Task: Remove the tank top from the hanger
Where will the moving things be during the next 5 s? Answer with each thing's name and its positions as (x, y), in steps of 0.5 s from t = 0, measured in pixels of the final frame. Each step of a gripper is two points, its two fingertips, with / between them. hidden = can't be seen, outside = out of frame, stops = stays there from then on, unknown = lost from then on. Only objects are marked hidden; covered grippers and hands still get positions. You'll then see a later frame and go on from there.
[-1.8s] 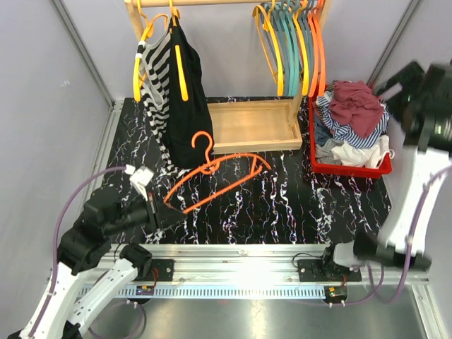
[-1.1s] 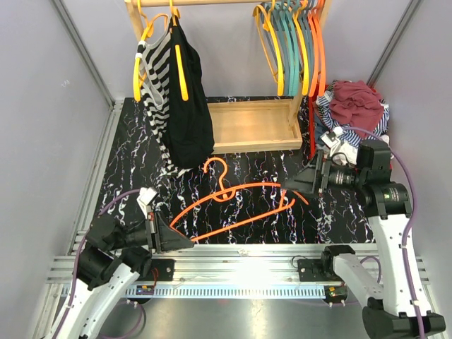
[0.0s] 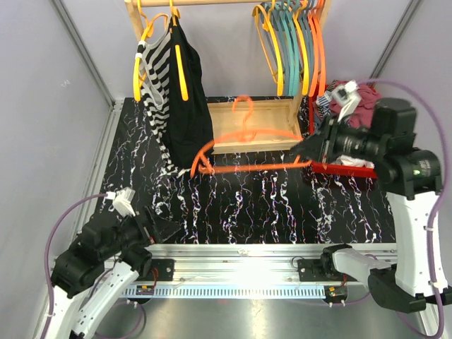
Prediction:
orange hanger: (251, 145) (251, 56) (258, 46) (260, 32) (257, 30) (261, 38) (260, 40) stops
yellow hanger: (179, 49) (179, 49) (181, 49) (185, 50) (185, 50) (186, 50) (186, 50) (186, 50) (193, 47) (205, 45) (209, 43)
black tank top: (188, 106) (188, 106) (191, 107) (193, 107) (194, 108) (194, 108) (194, 108) (194, 108) (195, 109) (197, 110) (201, 110)
black-and-white striped tank top: (162, 100) (162, 100) (165, 102) (169, 104) (169, 105) (170, 105) (170, 105) (170, 105) (171, 106) (173, 109) (171, 111)
robot's left gripper: (162, 229)/(179, 225) (158, 222)/(178, 217) (155, 219)/(174, 213) (155, 220)/(173, 214) (154, 220)/(173, 214) (153, 219)/(172, 213) (156, 212)/(176, 207) (151, 212)/(170, 209) (148, 215)/(167, 211) (148, 215)/(167, 211) (150, 211)/(169, 207)
robot's right gripper: (292, 149)/(294, 149) (285, 71)/(289, 70) (273, 59)/(277, 59) (275, 45)/(280, 45) (266, 62)/(270, 61) (257, 80)/(288, 79) (220, 150)/(247, 139) (176, 98)/(206, 88) (201, 79)/(205, 79) (221, 72)/(225, 71) (227, 67)/(231, 67)

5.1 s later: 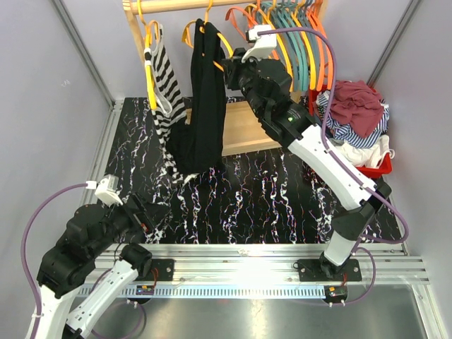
yellow hanger: (210, 42) (205, 33) (222, 47) (259, 86) (257, 125) (256, 165) (252, 196) (241, 183) (230, 173) (228, 179) (224, 181)
black tank top: (202, 110) (199, 102) (207, 110) (227, 130) (230, 157) (232, 183) (235, 206) (236, 206) (237, 206) (237, 208) (240, 208)
robot's left gripper: (150, 211)/(169, 207) (152, 208)/(172, 204) (153, 205)/(173, 202) (169, 163)/(190, 168) (198, 160)/(213, 170) (208, 186)/(213, 203) (207, 228)/(207, 229) (205, 207)/(205, 208) (200, 200)/(202, 201) (199, 205)/(200, 206) (195, 208)/(196, 209)
robot's right gripper: (224, 61)/(228, 61) (220, 44)/(224, 44) (244, 56)/(248, 55) (311, 113)/(315, 112) (314, 171)/(318, 169) (312, 195)/(313, 193) (308, 187)/(309, 185) (306, 162)/(327, 165) (280, 170)/(304, 174) (234, 183)/(255, 180) (259, 165)/(259, 165)

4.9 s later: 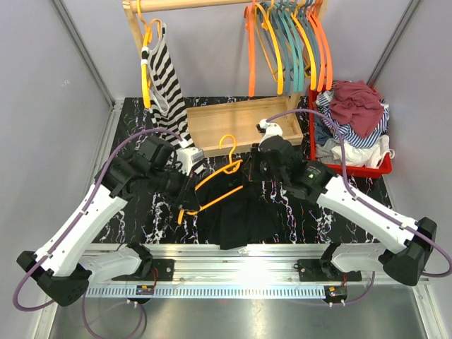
yellow hanger: (227, 181) (217, 181) (216, 194) (227, 217) (230, 231) (233, 191) (224, 144) (244, 139) (237, 63) (226, 34) (227, 34)
black tank top: (238, 208) (246, 206) stops
robot's left gripper: (198, 208)/(199, 208) (184, 209)/(185, 210) (179, 231)/(181, 232) (179, 253)/(179, 255) (175, 257)/(176, 261) (152, 190)/(177, 194) (129, 184)/(158, 181) (120, 202)/(147, 201) (127, 197)/(155, 196) (129, 194)/(156, 193) (131, 191)/(158, 191)
robot's right gripper: (244, 168)/(244, 168) (277, 173)/(292, 176) (269, 178)/(292, 173) (271, 197)/(287, 181) (269, 222)/(269, 221) (272, 182)/(273, 181) (243, 133)/(245, 131) (287, 150)/(289, 148) (258, 82)/(260, 81) (243, 53)/(245, 52) (242, 51)/(243, 50)

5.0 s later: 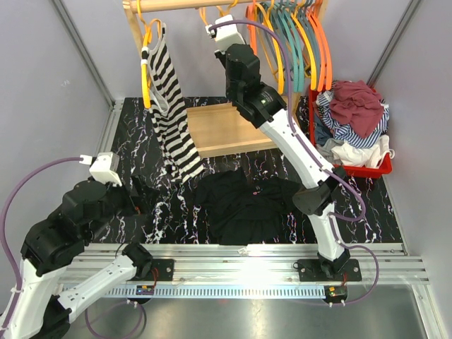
yellow hanger: (227, 34) (235, 44) (235, 46) (230, 47) (231, 46) (230, 46) (229, 46) (232, 46) (227, 46) (228, 46) (231, 46)
black tank top: (249, 205) (249, 205) (249, 205) (249, 205) (255, 199) (288, 169) (338, 125) (360, 109) (365, 109) stops
robot's left gripper: (131, 191)/(158, 191) (132, 188)/(159, 188) (134, 186)/(161, 187) (131, 189)/(158, 190) (126, 196)/(152, 196) (131, 196)/(156, 197) (142, 190)/(167, 191) (147, 191)/(170, 192) (147, 190)/(170, 192) (119, 106)/(154, 104) (123, 91)/(156, 91)
robot's right gripper: (242, 51)/(244, 50) (231, 76)/(261, 63) (242, 200)/(269, 195) (220, 211)/(244, 218) (240, 219)/(245, 222) (304, 153)/(304, 153) (383, 71)/(383, 71) (352, 108)/(356, 116) (373, 65)/(385, 90) (304, 99)/(319, 106) (247, 186)/(265, 184)

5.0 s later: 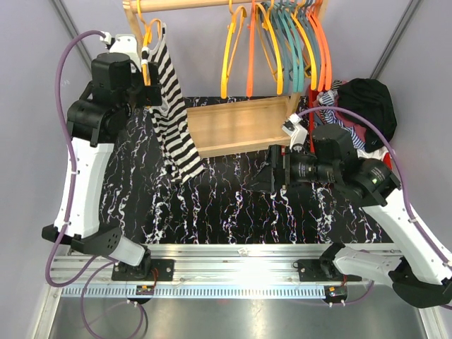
yellow hanger: (150, 54) (162, 52) (164, 49) (159, 44) (170, 79) (185, 151) (187, 173) (189, 173) (189, 170) (192, 163) (179, 151)
black-and-white striped tank top: (172, 116) (176, 113) (178, 111) (177, 99) (179, 122) (189, 161) (189, 174) (190, 176) (194, 173) (199, 181) (196, 178)
robot's left gripper: (123, 90)/(154, 90) (157, 87)/(159, 87) (155, 78)/(158, 78) (151, 76)/(154, 77) (152, 123)/(155, 123) (162, 200)/(164, 201) (163, 218)/(165, 219) (162, 220)/(164, 222) (159, 221)/(161, 222) (162, 219)/(163, 220) (153, 206)/(154, 207)
robot's right gripper: (247, 186)/(265, 184) (238, 184)/(257, 182) (239, 185)/(258, 183) (236, 185)/(256, 183) (230, 181)/(249, 178) (219, 150)/(230, 156) (219, 160)/(240, 168) (223, 169)/(243, 177) (226, 169)/(246, 174) (233, 147)/(235, 147) (244, 163)/(244, 163)

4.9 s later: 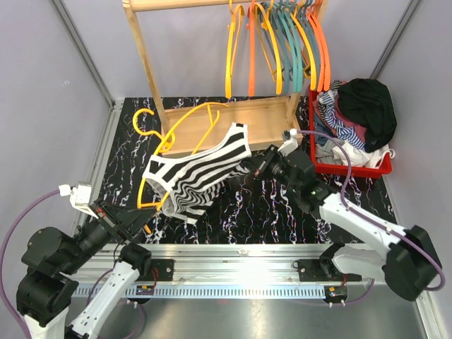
yellow hanger: (178, 151) (184, 152) (203, 183) (216, 189) (235, 175) (264, 161) (231, 181) (217, 174) (216, 172) (196, 134) (174, 88)
black-and-white striped tank top: (196, 177) (194, 189) (197, 202) (195, 208) (197, 214) (204, 225) stops
robot's left gripper: (154, 207)/(155, 208) (159, 204)/(161, 205) (176, 227)/(177, 228) (180, 231)/(181, 232) (174, 223)/(187, 236) (176, 214)/(189, 226) (186, 214)/(195, 231) (185, 214)/(192, 224) (184, 209)/(185, 211) (156, 193)/(158, 194) (157, 111)/(160, 112)
robot's right gripper: (242, 161)/(242, 161) (226, 185)/(240, 192) (250, 168)/(259, 182) (226, 159)/(234, 181) (235, 151)/(235, 152) (274, 133)/(275, 133) (240, 150)/(240, 150) (231, 144)/(231, 144) (235, 143)/(235, 144) (265, 137)/(259, 161) (282, 158)/(287, 178)

